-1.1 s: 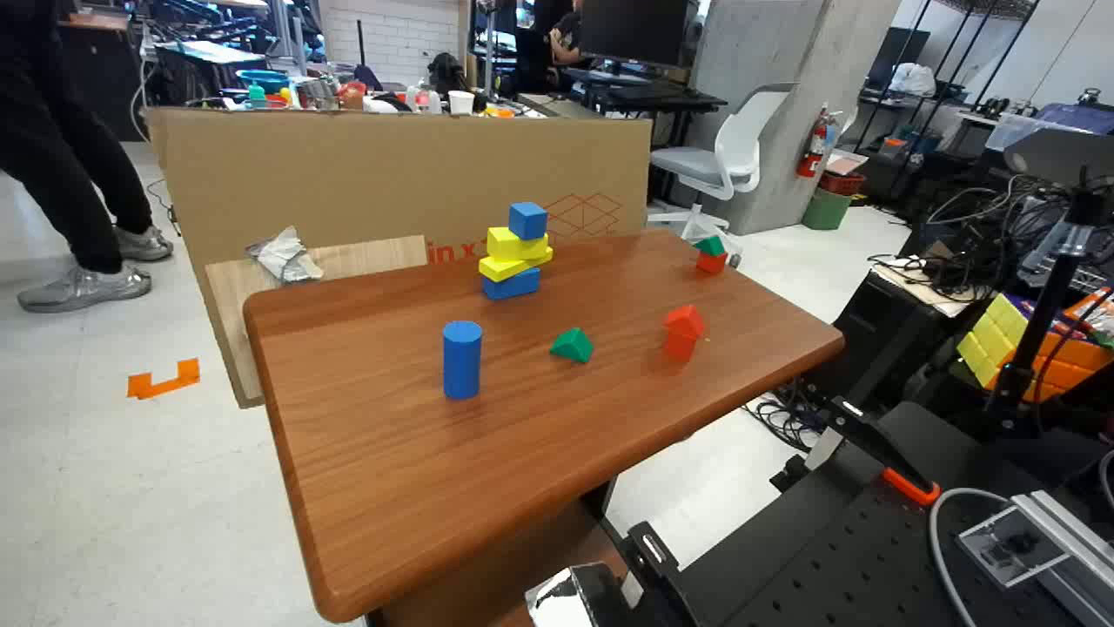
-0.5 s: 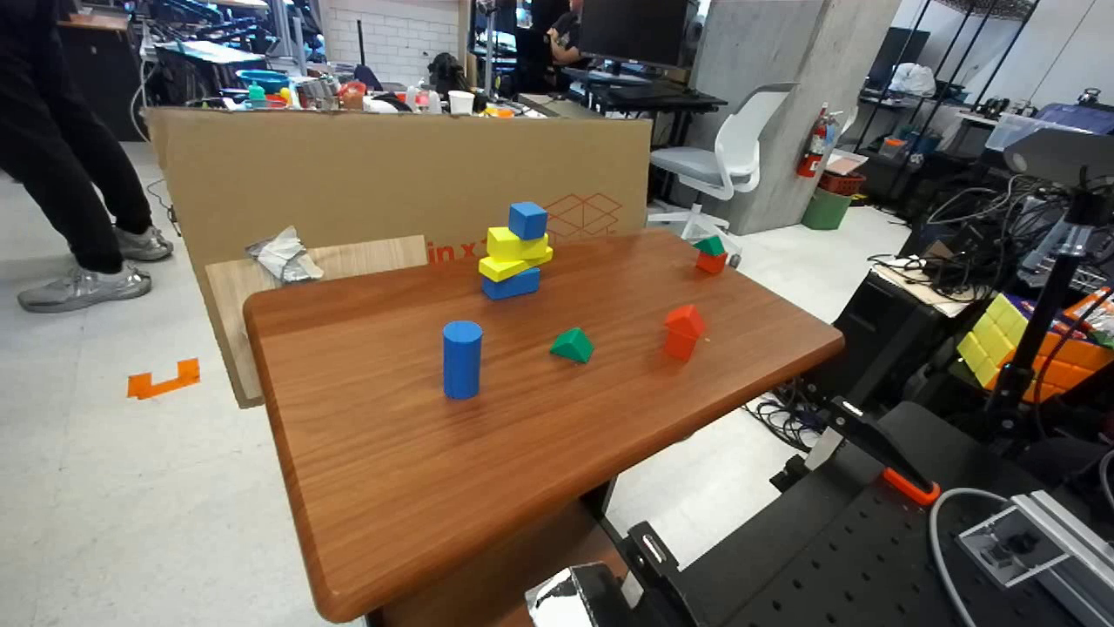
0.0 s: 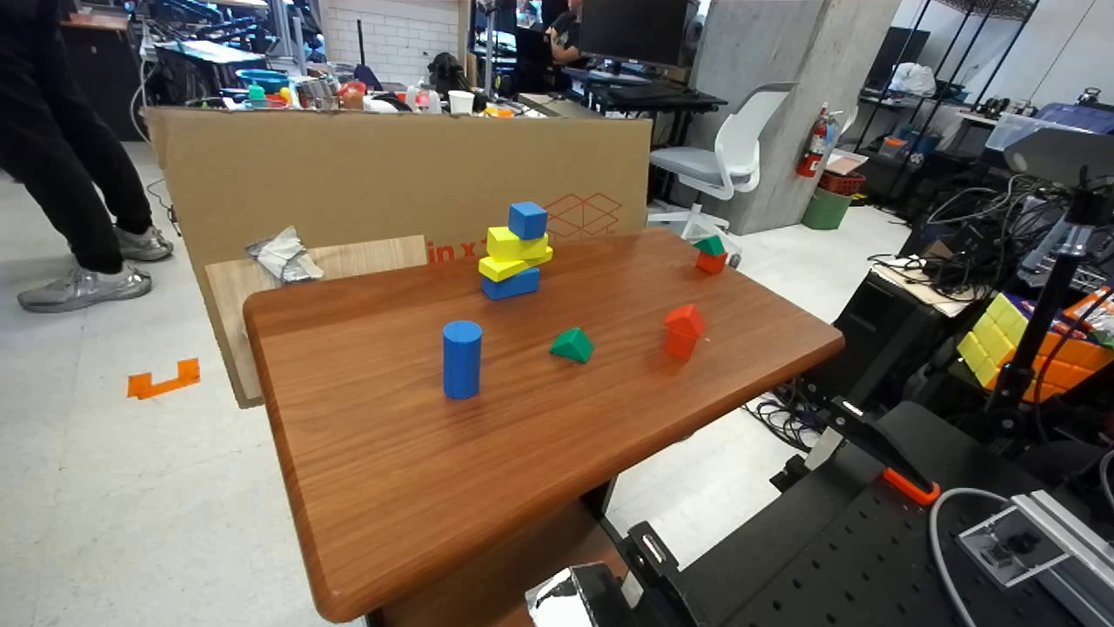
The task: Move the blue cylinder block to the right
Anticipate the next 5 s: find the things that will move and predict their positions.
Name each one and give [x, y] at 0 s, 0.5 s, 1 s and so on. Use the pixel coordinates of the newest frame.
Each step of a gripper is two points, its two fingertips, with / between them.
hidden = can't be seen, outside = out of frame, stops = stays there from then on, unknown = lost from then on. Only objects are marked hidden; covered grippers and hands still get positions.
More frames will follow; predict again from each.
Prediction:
blue cylinder block: [461, 359] [461, 359] [461, 359] [461, 359] [457, 360] [456, 361] [456, 361] [466, 355] [482, 346] [498, 336] [622, 253]
black robot gripper: outside [882, 27]/[936, 18] [651, 199]/[703, 160] [551, 281]/[605, 236] [494, 331]/[555, 279] [456, 338]/[529, 291] [434, 348]/[507, 302] [439, 351]/[502, 309] [459, 347]/[508, 313] [480, 342]/[514, 316] [607, 258]/[634, 237]

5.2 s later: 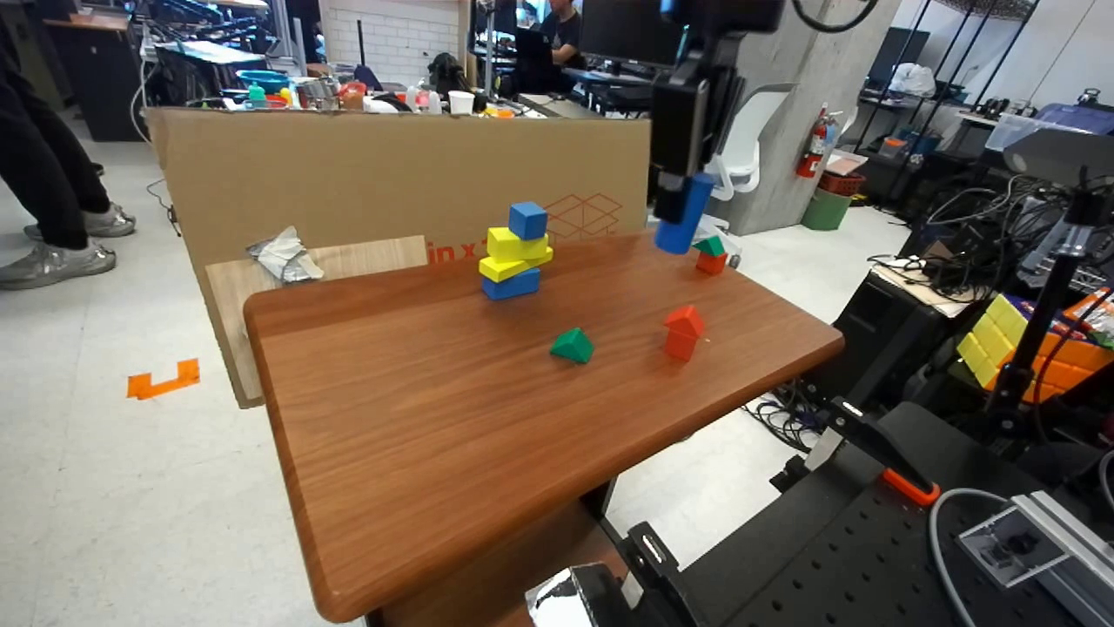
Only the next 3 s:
blue cylinder block: [682, 212] [743, 134] [694, 182] [657, 220] [648, 241] stops
black robot gripper: [668, 216]/[693, 197] [730, 136]/[754, 124] [683, 184]/[705, 173] [643, 222]/[666, 213] [636, 241]/[659, 231] [629, 245]/[656, 230] [615, 224]/[661, 213]

